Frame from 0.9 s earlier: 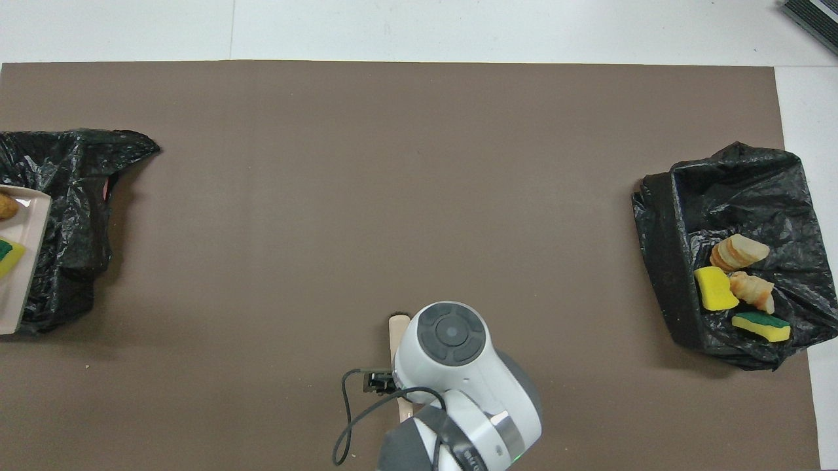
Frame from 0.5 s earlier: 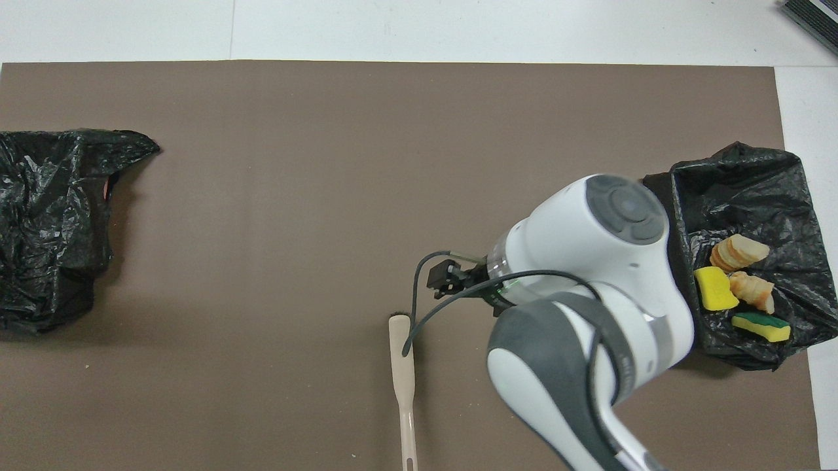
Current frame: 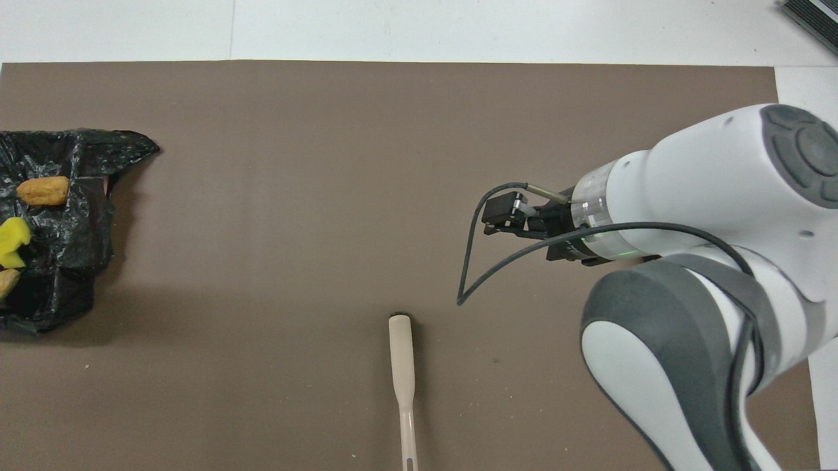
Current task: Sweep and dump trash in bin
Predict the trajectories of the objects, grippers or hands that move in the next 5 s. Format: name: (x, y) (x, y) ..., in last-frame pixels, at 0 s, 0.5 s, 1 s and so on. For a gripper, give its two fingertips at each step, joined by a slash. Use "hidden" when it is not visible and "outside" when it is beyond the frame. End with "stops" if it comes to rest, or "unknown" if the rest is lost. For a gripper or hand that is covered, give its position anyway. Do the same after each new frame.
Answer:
beige dustpan: hidden hidden (10, 214) (54, 198) (176, 174) (272, 179) (347, 186) (398, 206) stops
robot's left gripper: outside outside outside (2, 243)/outside (148, 239)/(126, 236) (283, 240)/(263, 241) (394, 251)/(377, 252) (409, 258)/(390, 259) (407, 240)/(356, 246) (313, 200)/(259, 205) (195, 192)/(137, 193)
robot's right gripper: (569, 245)/(509, 223) (646, 239)/(574, 229) (747, 216)/(666, 216) (744, 210)/(664, 210) (760, 205)/(679, 202) (771, 217)/(692, 210) stops

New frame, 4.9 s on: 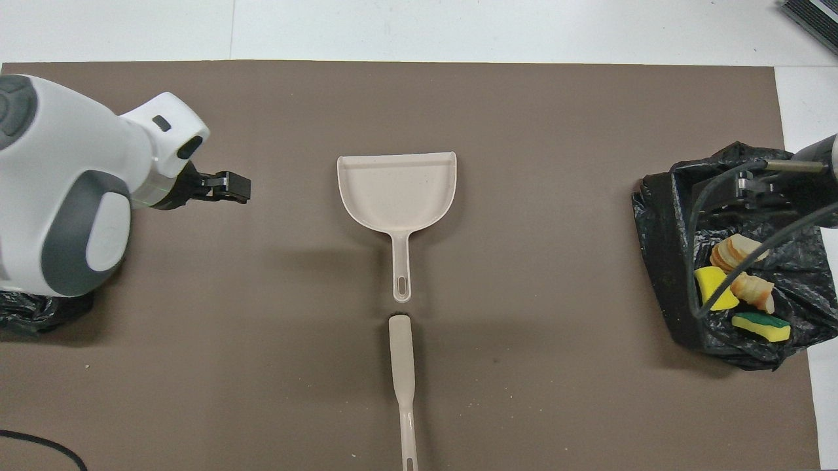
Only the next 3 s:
robot's left gripper: (220, 193)/(163, 195) (124, 190)/(62, 191) (89, 200)/(22, 201) (54, 206)/outside (49, 210)/outside (82, 209)/(13, 207) (94, 215)/(20, 207)

